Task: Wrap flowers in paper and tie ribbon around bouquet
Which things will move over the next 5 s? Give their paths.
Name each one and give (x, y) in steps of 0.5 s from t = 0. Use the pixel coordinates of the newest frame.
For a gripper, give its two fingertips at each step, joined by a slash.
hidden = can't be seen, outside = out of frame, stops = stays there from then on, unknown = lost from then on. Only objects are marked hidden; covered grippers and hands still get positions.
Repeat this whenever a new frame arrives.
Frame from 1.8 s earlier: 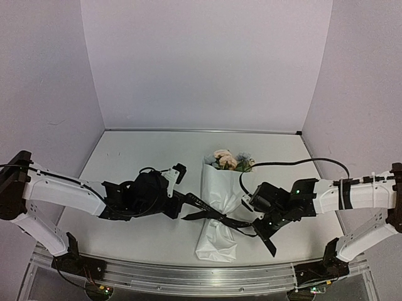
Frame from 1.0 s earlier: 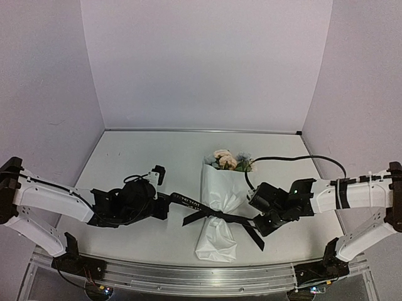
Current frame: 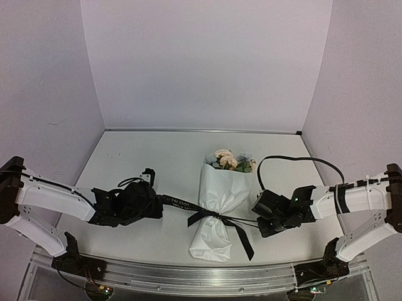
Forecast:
black printed ribbon: (213, 214) (213, 214) (212, 214) (211, 214) (212, 215) (214, 217) (215, 219) (215, 220) (215, 221) (218, 222) (219, 223)
left gripper: (162, 197)/(162, 200) (160, 198)/(160, 201) (157, 199)/(157, 203) (154, 200)/(154, 203) (153, 201)/(153, 204) (153, 205)/(153, 208) (153, 207)/(153, 210) (153, 212)/(153, 215) (154, 214)/(154, 217) (156, 215)/(156, 219) (185, 210)/(180, 217)
right gripper: (258, 220)/(259, 226) (259, 220)/(260, 226) (259, 221)/(261, 226) (260, 221)/(261, 226) (262, 221)/(263, 226) (267, 222)/(268, 227) (271, 224)/(272, 228) (270, 226)/(271, 230) (271, 226)/(272, 230) (275, 230)/(278, 234) (271, 231)/(277, 235)

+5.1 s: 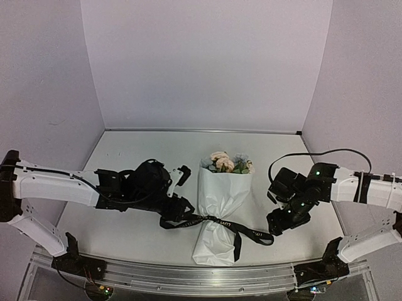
black printed ribbon: (220, 223) (220, 223) (220, 223) (220, 223) (219, 223) (219, 222) (218, 222) (219, 223) (216, 223) (210, 221) (209, 221)
left gripper: (194, 209)/(188, 217) (205, 217)/(202, 220) (204, 217)/(202, 220) (203, 217)/(202, 220) (204, 217)/(202, 220) (204, 218)/(202, 221) (205, 218)/(203, 221) (205, 219)/(203, 222) (186, 208)/(185, 211) (175, 204)/(173, 207) (175, 205)/(173, 209)
right gripper: (269, 231)/(276, 236) (255, 234)/(263, 240) (236, 232)/(243, 238) (232, 230)/(237, 238) (227, 231)/(232, 238) (222, 232)/(225, 239) (217, 233)/(219, 240) (223, 236)/(224, 243) (224, 237)/(226, 244) (227, 238)/(229, 244) (232, 237)/(238, 243)

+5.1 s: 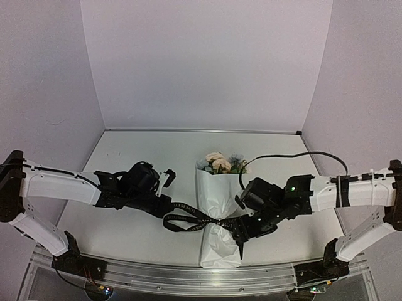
black printed ribbon: (209, 221) (209, 221) (209, 221) (211, 222) (213, 222) (216, 222) stops
left gripper: (175, 206)/(173, 209) (175, 205)/(173, 208) (175, 205)/(173, 208) (173, 206)/(172, 209) (171, 207)/(169, 210) (167, 205)/(166, 209) (160, 205)/(159, 209) (167, 210)/(166, 216) (180, 216)/(179, 223) (186, 216)/(184, 224) (185, 217)/(183, 224)
right gripper: (233, 236)/(239, 243) (235, 237)/(240, 243) (238, 237)/(241, 244) (245, 238)/(248, 245) (253, 238)/(258, 246) (256, 233)/(262, 245) (262, 223)/(269, 239) (259, 216)/(265, 232) (248, 213)/(253, 228) (241, 211)/(246, 228) (239, 213)/(243, 228)

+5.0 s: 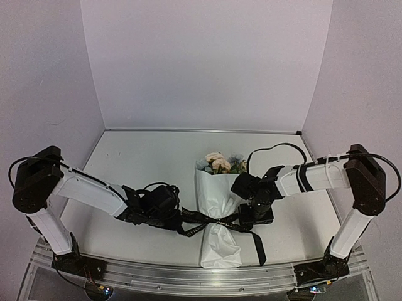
paper-wrapped flower bouquet: (221, 206) (221, 206) (221, 206) (220, 206) (217, 203) (217, 200) (218, 196) (220, 196) stops
black printed ribbon: (218, 223) (218, 223) (218, 223) (218, 222) (216, 220) (214, 217) (213, 212) (215, 211) (218, 212) stops
left gripper: (185, 217)/(183, 224) (182, 219)/(182, 223) (178, 219)/(177, 222) (171, 216)/(171, 220) (165, 213)/(165, 216) (161, 210)/(161, 214) (159, 206)/(159, 210) (161, 206)/(161, 209) (164, 199)/(164, 203) (164, 183)/(163, 187) (163, 167)/(162, 172)
right gripper: (239, 213)/(243, 228) (241, 220)/(244, 227) (245, 221)/(247, 226) (248, 222)/(250, 227) (250, 220)/(252, 224) (252, 216)/(254, 220) (255, 209)/(257, 213) (258, 209)/(261, 213) (262, 209)/(266, 215) (267, 210)/(273, 215) (272, 210)/(280, 215)

